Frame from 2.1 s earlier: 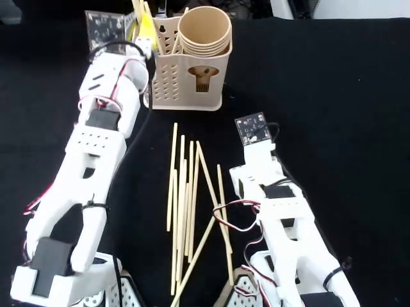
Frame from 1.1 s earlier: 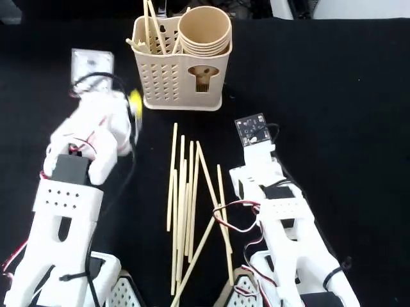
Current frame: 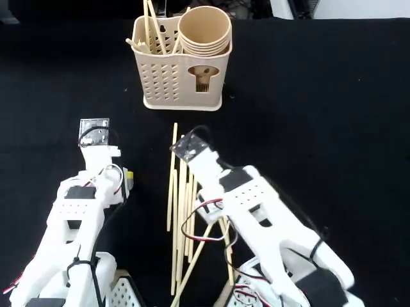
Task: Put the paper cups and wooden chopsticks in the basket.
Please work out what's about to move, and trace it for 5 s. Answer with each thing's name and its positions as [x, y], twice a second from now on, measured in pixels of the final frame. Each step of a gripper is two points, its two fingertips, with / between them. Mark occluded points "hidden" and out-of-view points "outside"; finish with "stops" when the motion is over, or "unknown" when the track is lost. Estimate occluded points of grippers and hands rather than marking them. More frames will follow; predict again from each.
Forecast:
wooden chopstick: [172, 177] [172, 177] [172, 177] [163, 178] [152, 179] stops
wooden chopstick: [181, 191] [181, 191] [181, 191] [177, 191] [172, 192] stops
wooden chopstick: [189, 198] [188, 198] [188, 198] [183, 198] [178, 199] stops
wooden chopstick: [194, 204] [193, 204] [192, 204] [188, 204] [184, 204] stops
wooden chopstick: [214, 197] [209, 196] [205, 195] [207, 193] [213, 191] [217, 184] [220, 177] stops
wooden chopstick: [225, 224] [219, 224] [214, 223] [215, 222] [218, 220] stops
wooden chopstick: [182, 220] [182, 220] [181, 220] [178, 220] [174, 221] stops
right gripper: [209, 210]/[221, 202] [205, 209]/[217, 201] [200, 208]/[213, 200] [202, 205]/[214, 198] [205, 201]/[216, 194] [209, 216]/[218, 208] [209, 236]/[218, 225] [194, 240]/[206, 229] [190, 230]/[206, 219] [191, 226]/[207, 216] [195, 231]/[210, 220]

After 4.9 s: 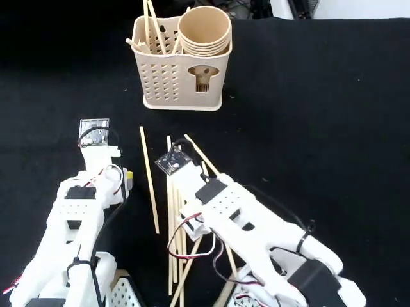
wooden chopstick: [219, 219] [219, 219] [219, 219] [220, 219] [221, 218] [221, 217] [223, 216] [224, 215] [223, 214] [223, 208] [222, 205]
wooden chopstick: [192, 258] [189, 257] [189, 257] [188, 257] [187, 257] [189, 252] [197, 239] [205, 226] [208, 216] [215, 208] [220, 202]
right gripper: [195, 232]/[211, 221] [190, 227]/[206, 217] [190, 224]/[205, 215] [189, 224]/[204, 215] [187, 226]/[202, 218] [189, 218]/[200, 212] [189, 202]/[197, 197] [187, 183]/[194, 180] [187, 178]/[193, 174] [193, 178]/[200, 173] [197, 181]/[207, 175]

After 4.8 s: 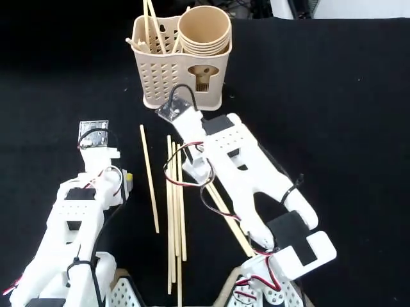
wooden chopstick: [223, 177] [223, 177] [223, 177] [225, 176] [226, 175] [227, 175] [228, 174] [231, 172] [233, 171] stops
wooden chopstick: [222, 205] [222, 205] [221, 205] [227, 203] [223, 202] [220, 202] [219, 203] [219, 203] [226, 198] [237, 191] [241, 191]
wooden chopstick: [219, 203] [221, 202] [213, 187] [220, 182] [222, 184] [222, 190] [226, 194] [233, 190] [235, 190] [241, 189] [242, 188]
right gripper: [196, 178]/[204, 173] [198, 186]/[211, 178] [199, 180]/[209, 174] [208, 174]/[217, 168] [208, 178]/[220, 170] [207, 185]/[221, 176] [205, 191]/[223, 180] [205, 191]/[227, 178] [211, 188]/[231, 176] [222, 182]/[238, 172] [225, 182]/[239, 173]

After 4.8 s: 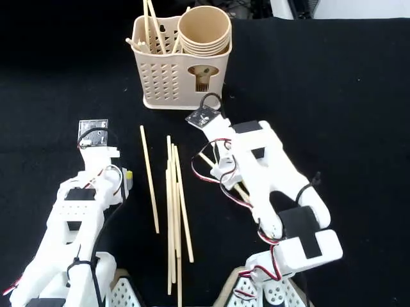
wooden chopstick: [241, 191] [240, 191] [236, 187] [230, 181] [222, 178] [214, 169] [217, 169] [221, 157] [184, 102] [174, 59] [167, 38]
wooden chopstick: [243, 189] [241, 188] [237, 184] [231, 179] [222, 173] [215, 165] [218, 164] [224, 153] [188, 100] [178, 58] [171, 38]
right gripper: [225, 183]/[240, 173] [225, 182]/[237, 174] [222, 177]/[231, 171] [216, 173]/[225, 166] [210, 170]/[217, 164] [203, 162]/[210, 156] [202, 156]/[209, 150] [195, 126]/[203, 121] [158, 67]/[168, 62] [145, 20]/[156, 18] [145, 2]/[156, 0]

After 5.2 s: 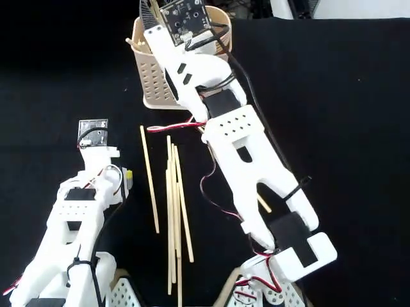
wooden chopstick: [234, 169] [234, 169] [234, 169] [234, 169] [234, 169] [234, 169] [233, 168] [214, 170] [185, 177] [183, 181] [178, 187]
wooden chopstick: [165, 35] [157, 52] stops
wooden chopstick: [168, 36] [172, 57] [172, 65] [172, 68] stops
right gripper: [147, 3]/[160, 0] [150, 5]/[170, 1] [175, 69]/[194, 63] [211, 144]/[229, 135] [225, 162]/[241, 154] [227, 169]/[240, 162] [229, 169]/[236, 164] [210, 171]/[217, 165] [180, 176]/[189, 169] [176, 180]/[190, 171] [177, 193]/[189, 183]

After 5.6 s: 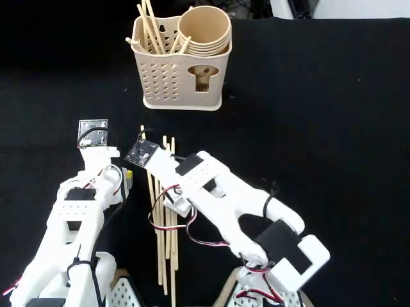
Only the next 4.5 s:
wooden chopstick: [149, 180] [149, 180] [149, 180] [147, 180] [146, 180] [144, 180] [141, 178] [137, 174] [135, 173] [131, 169]
wooden chopstick: [165, 192] [165, 192] [165, 192] [161, 191] [157, 190] [154, 189] [148, 186] [138, 180] [134, 178] [130, 174]
wooden chopstick: [172, 194] [172, 194] [172, 194] [177, 195] [183, 195] [188, 196] stops
wooden chopstick: [158, 224] [158, 224] [158, 224] [156, 224] [153, 224] [151, 224] [145, 222] [136, 219] [134, 221] [140, 221]
wooden chopstick: [163, 232] [163, 232] [163, 232] [160, 232] [158, 232] [156, 232] [151, 233] [144, 234] stops
left gripper: [116, 173]/[129, 172] [116, 173]/[129, 172] [127, 161]/[142, 162] [132, 162]/[149, 165] [137, 164]/[155, 167] [142, 165]/[160, 168] [141, 163]/[158, 166] [139, 160]/[154, 162] [139, 157]/[150, 159] [136, 150]/[145, 153]
right gripper: [177, 208]/[188, 198] [190, 195]/[201, 185] [232, 197]/[245, 192] [233, 196]/[246, 191] stops

